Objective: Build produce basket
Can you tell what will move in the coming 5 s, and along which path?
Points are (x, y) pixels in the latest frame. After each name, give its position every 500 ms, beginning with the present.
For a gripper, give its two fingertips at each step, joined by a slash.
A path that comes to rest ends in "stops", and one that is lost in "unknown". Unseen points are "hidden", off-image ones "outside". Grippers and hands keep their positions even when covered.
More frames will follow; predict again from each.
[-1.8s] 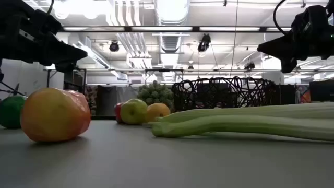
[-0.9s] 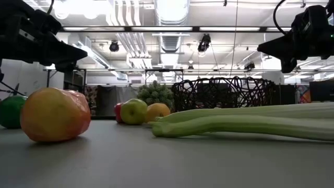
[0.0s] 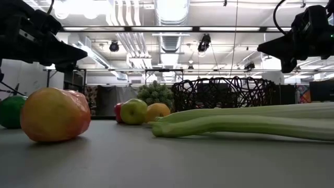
robot's left gripper: (85, 61)/(85, 61) (89, 55)/(89, 55) (86, 6)/(86, 6) (94, 12)/(94, 12) (113, 30)/(113, 30) (69, 47)/(69, 47) (45, 74)/(49, 71) (47, 95)/(55, 98) (57, 104)/(64, 108) (60, 101)/(64, 102) (140, 37)/(149, 26)
robot's right gripper: (259, 57)/(259, 57) (260, 56)/(259, 57) (259, 53)/(259, 54) (259, 53)/(258, 54) (257, 41)/(257, 44) (258, 34)/(256, 39) (259, 30)/(256, 40) stops

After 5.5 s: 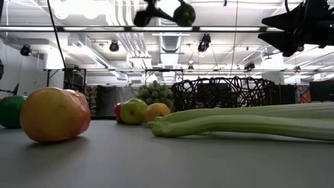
dark green round fruit: (184, 15) (206, 51) (223, 42) hidden hidden hidden hidden hidden hidden hidden (233, 4)
robot's left gripper: (177, 22)/(184, 10) (198, 59)/(205, 48) (214, 55)/(219, 43) (226, 8)/outside outside outside outside outside (228, 1)/outside (227, 6)/outside (228, 7)/outside
robot's right gripper: (258, 31)/(256, 42) (258, 33)/(256, 43) (258, 38)/(256, 45) (260, 17)/(259, 25) (259, 2)/(257, 12) outside outside/(233, 0) outside outside outside outside

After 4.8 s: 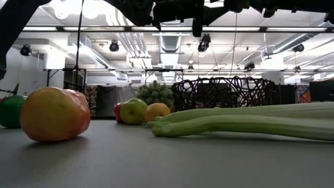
dark green round fruit: (235, 3) (230, 7) (230, 34) (233, 66) (221, 95) (218, 105) (219, 107) stops
robot's left gripper: (227, 5)/outside (215, 6)/outside outside outside outside outside outside outside outside (141, 68)/(139, 65) (140, 95)/(135, 103)
robot's right gripper: outside (230, 1)/(231, 7) (226, 31)/(228, 33) (234, 68)/(232, 70) (217, 92)/(217, 93) (213, 99)/(217, 99) (209, 103)/(215, 102) (207, 95)/(215, 95) (212, 49)/(217, 54) (225, 19)/(226, 31) (232, 30)/(233, 42)

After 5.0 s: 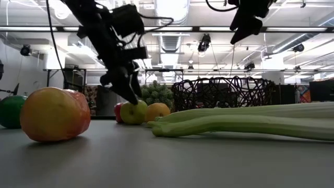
green apple: (134, 112) (134, 112) (138, 98) (147, 63) (156, 28) (165, 36) (168, 36) (169, 34) (169, 34) (170, 34) (176, 36)
robot's left gripper: (140, 95)/(135, 103) (136, 101)/(132, 107) (137, 101)/(135, 105) (143, 43)/(146, 34) (149, 24)/(151, 5) (159, 42)/(159, 25) (161, 45)/(161, 29) (162, 41)/(163, 25) (163, 41)/(163, 24) (163, 41)/(164, 22) (164, 42)/(165, 20)
robot's right gripper: (232, 30)/(233, 42) (233, 33)/(234, 45) (233, 33)/(233, 44) (223, 30)/(217, 38) (202, 12)/(200, 16) (190, 16)/(195, 19) (179, 32)/(187, 32) (171, 33)/(182, 33) (173, 33)/(180, 33) (173, 33)/(180, 33) (179, 34)/(186, 36)

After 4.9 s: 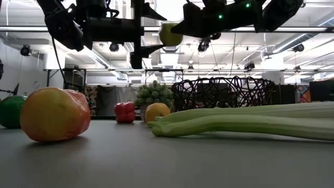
green apple: (171, 34) (195, 43) (206, 85) (207, 97) (206, 105) (205, 106) (205, 106) (205, 106) (202, 107) (199, 108) (196, 109)
robot's left gripper: (164, 42)/(165, 20) (160, 49)/(162, 27) (158, 37)/(156, 14) (158, 36)/(155, 14) (157, 36)/(155, 14) (157, 36)/(155, 14) (157, 36)/(156, 14) (157, 36)/(156, 14) (157, 36)/(156, 14) (163, 26)/(159, 3) (164, 56)/(162, 32)
robot's right gripper: (176, 33)/(183, 35) (200, 39)/(206, 42) (207, 78)/(214, 78) (205, 96)/(212, 95) (205, 100)/(213, 98) (208, 94)/(217, 92) (204, 76)/(206, 77) (208, 92)/(208, 92) (205, 85)/(205, 85) (208, 79)/(208, 79) (214, 44)/(214, 44)

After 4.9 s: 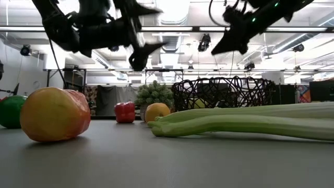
orange-yellow mango: (158, 114) (158, 114) (158, 114) (158, 114) (151, 115) (146, 110) (157, 60) (170, 23) (177, 11) (184, 3) (188, 5)
robot's left gripper: (168, 41)/(164, 15) (157, 59)/(149, 55) (164, 81)/(148, 88) (164, 96)/(145, 105) (166, 107)/(146, 117) (163, 111)/(149, 119) (171, 64)/(163, 67) outside outside outside outside
robot's right gripper: (213, 51)/(213, 51) (218, 34)/(218, 34) (221, 41)/(221, 41) (222, 43)/(222, 43) (223, 44)/(223, 44) (224, 45)/(224, 45) (222, 44)/(222, 44) (217, 24)/(216, 26) (207, 6)/(204, 19) (196, 3)/(193, 17) outside/(190, 13)

